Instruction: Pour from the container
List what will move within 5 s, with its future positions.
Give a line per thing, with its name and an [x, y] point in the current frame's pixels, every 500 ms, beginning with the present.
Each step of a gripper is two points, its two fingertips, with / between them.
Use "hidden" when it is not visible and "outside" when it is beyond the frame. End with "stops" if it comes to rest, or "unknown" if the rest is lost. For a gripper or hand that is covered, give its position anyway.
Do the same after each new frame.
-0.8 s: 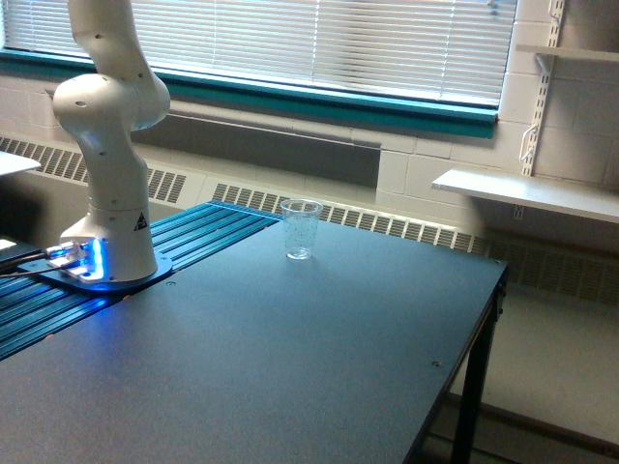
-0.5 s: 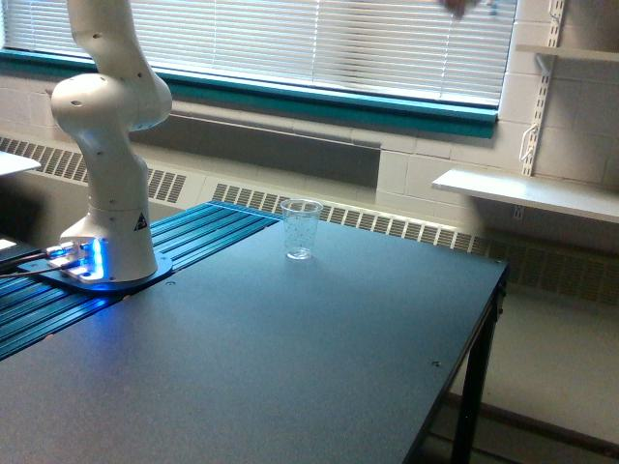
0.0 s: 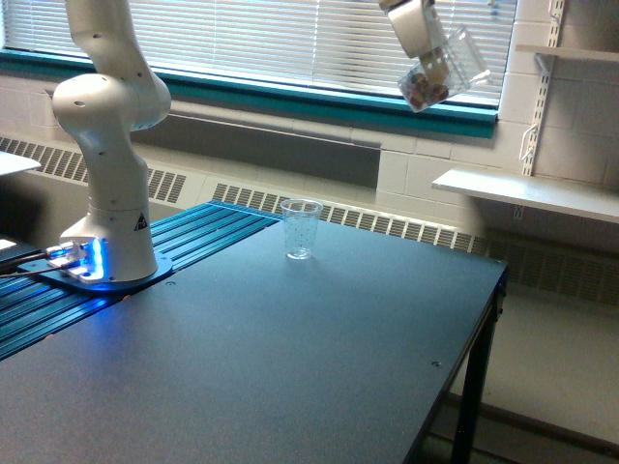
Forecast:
clear plastic cup: [445, 71] [403, 82] [367, 84] [347, 85] [330, 92] [311, 106] [295, 128] [286, 141] [281, 151] [279, 159] [277, 164]
small reddish pieces: [426, 91] [385, 96] [350, 96] [331, 96] [315, 101] [298, 114] [282, 136] [275, 148] [270, 157] [270, 165] [278, 176]
gripper: [441, 80]/[442, 79] [403, 90]/[404, 89] [361, 92]/[361, 91] [345, 91]/[346, 90] [329, 96]/[329, 95] [306, 108]/[307, 107] [292, 131]/[293, 130] [277, 151]/[279, 150] [275, 156]/[276, 155] [274, 161]/[276, 160] [272, 166]/[274, 165]

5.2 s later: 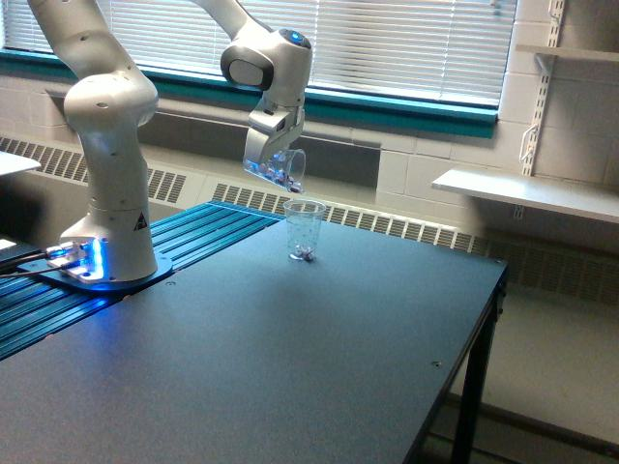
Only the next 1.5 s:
small reddish pieces: [282, 181] [299, 235] [304, 248] [305, 248]

